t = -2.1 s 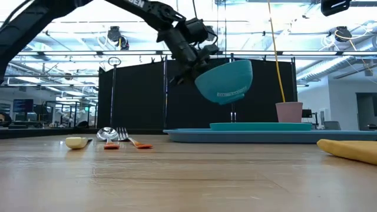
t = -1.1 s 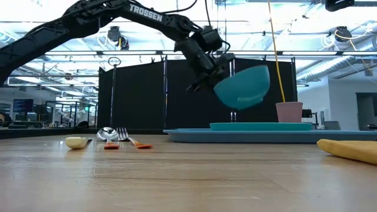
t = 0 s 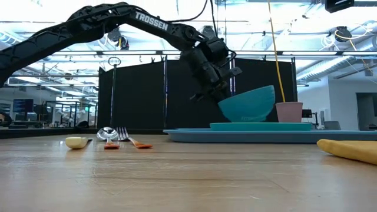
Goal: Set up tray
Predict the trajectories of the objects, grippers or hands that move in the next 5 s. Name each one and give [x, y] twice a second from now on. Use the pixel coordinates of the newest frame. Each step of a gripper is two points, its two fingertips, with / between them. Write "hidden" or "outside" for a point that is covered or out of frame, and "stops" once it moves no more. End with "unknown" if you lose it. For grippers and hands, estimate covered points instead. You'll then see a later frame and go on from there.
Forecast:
teal bowl: [247, 106] [249, 112] [254, 114] [257, 115] stops
robot's left gripper: [230, 112]/[230, 111] [230, 117]/[230, 117] [235, 114]/[235, 114] [237, 113]/[241, 111] [235, 103]/[239, 101] [232, 61]/[233, 61] [224, 36]/[224, 35] [169, 30]/[169, 29] [129, 13]/[128, 11] [116, 23]/[113, 19] [115, 24]/[112, 20]
robot's right gripper: outside outside outside outside outside outside [324, 2]/[318, 6] [318, 3]/[313, 8] [315, 39]/[311, 43] [336, 77]/[332, 81] [344, 105]/[333, 118]

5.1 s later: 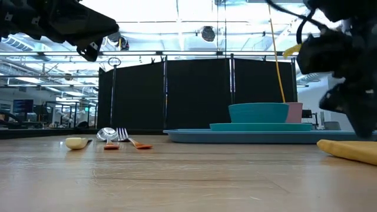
yellow cloth napkin: [352, 151] [352, 151] [352, 151] [355, 148] [349, 140] [330, 139] [309, 153] [275, 154] [236, 143] [214, 135] [200, 131]
robot's left gripper: [114, 24]/[112, 21] [114, 25]/[112, 21] [114, 28]/[111, 24] [114, 28]/[111, 24] [115, 28]/[113, 25] [115, 29]/[113, 25] [117, 31]/[114, 28] [117, 36]/[115, 33] [125, 63]/[124, 56] [130, 77]/[130, 58] [151, 91]/[154, 73]
robot's right gripper: [353, 110]/[341, 124] [360, 132]/[348, 144] [362, 134]/[349, 147] [363, 134]/[355, 141] [334, 127]/[333, 127] [293, 122]/[293, 122] [248, 121]/[248, 121] [208, 109]/[208, 109] [202, 107]/[202, 107] [185, 88]/[185, 88] [184, 88]/[184, 88]

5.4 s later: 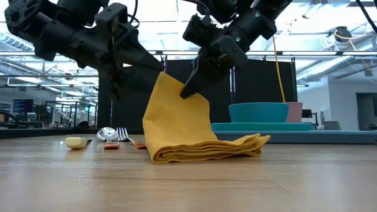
yellow cloth napkin: [190, 127] [182, 126] [174, 126] [165, 126] [158, 124] [163, 122] [168, 119] [170, 116] [173, 117] [176, 120] [177, 121]
robot's left gripper: [159, 87]/[161, 67] [159, 90]/[162, 72] [161, 84]/[162, 82] [165, 88]/[165, 87] [166, 89]/[166, 89] [169, 83]/[169, 83] [169, 86]/[169, 85] [170, 85]/[170, 85] [191, 95]/[191, 95] [180, 102]/[180, 101] [180, 103]/[182, 101]
robot's right gripper: [185, 89]/[185, 89] [179, 82]/[179, 82] [179, 83]/[179, 83] [179, 83]/[179, 83] [183, 81]/[182, 80] [201, 53]/[199, 54] [205, 49]/[203, 50] [204, 49]/[202, 49] [204, 65]/[203, 64] [205, 73]/[204, 71] [205, 80]/[204, 79]

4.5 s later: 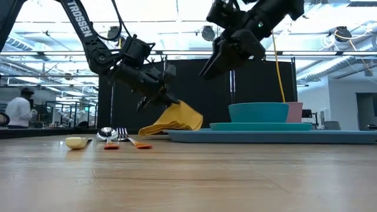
teal bowl: [259, 115] [259, 115] [259, 115] [259, 115] [259, 115] [259, 115] [259, 115] [259, 115] [262, 115] [267, 115] [267, 115]
yellow cloth napkin: [176, 120] [177, 121] [172, 126] [169, 128] [169, 128] [169, 128] [170, 128] [173, 127] [181, 128] [188, 129] [189, 129]
robot's left gripper: [180, 102]/[180, 101] [180, 103]/[182, 101] [174, 107]/[185, 98] [183, 85]/[189, 68] [157, 82]/[160, 65] [155, 78]/[156, 61] [154, 77]/[156, 60] [154, 78]/[155, 61] [153, 80]/[155, 64] stops
robot's right gripper: [205, 73]/[204, 71] [205, 80]/[204, 79] [203, 79]/[203, 78] [199, 91]/[199, 91] [194, 90]/[194, 90] [183, 108]/[183, 108] [182, 124]/[182, 124] [195, 130]/[195, 130] [208, 126]/[208, 126] [193, 100]/[193, 100] [195, 117]/[195, 117]

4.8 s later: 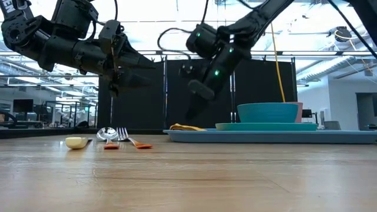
robot's left gripper: [153, 81]/[155, 65] [153, 82]/[155, 65] [153, 82]/[155, 66] [153, 82]/[155, 66] [153, 83]/[154, 67] [152, 84]/[154, 68] [152, 83]/[154, 67] [151, 82]/[153, 65] [148, 79]/[149, 61] [146, 77]/[146, 58] [146, 77]/[147, 57]
robot's right gripper: [192, 111]/[192, 111] [197, 123]/[197, 123] [196, 125]/[196, 125] [197, 126]/[197, 126] [193, 113]/[193, 113] [181, 71]/[183, 75] [219, 8]/[219, 8] outside [288, 10]/[288, 10] [289, 17]/[289, 17] [282, 31]/[282, 31]

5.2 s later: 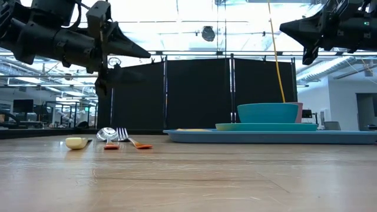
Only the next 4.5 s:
robot's left gripper: [146, 76]/[149, 54] [157, 55]/[162, 30] [159, 44]/[165, 22] [152, 28]/[160, 6] [135, 10]/outside [141, 8]/outside [118, 21]/outside [129, 59]/[129, 59] [141, 71]/[144, 68] [131, 108]/[134, 106]

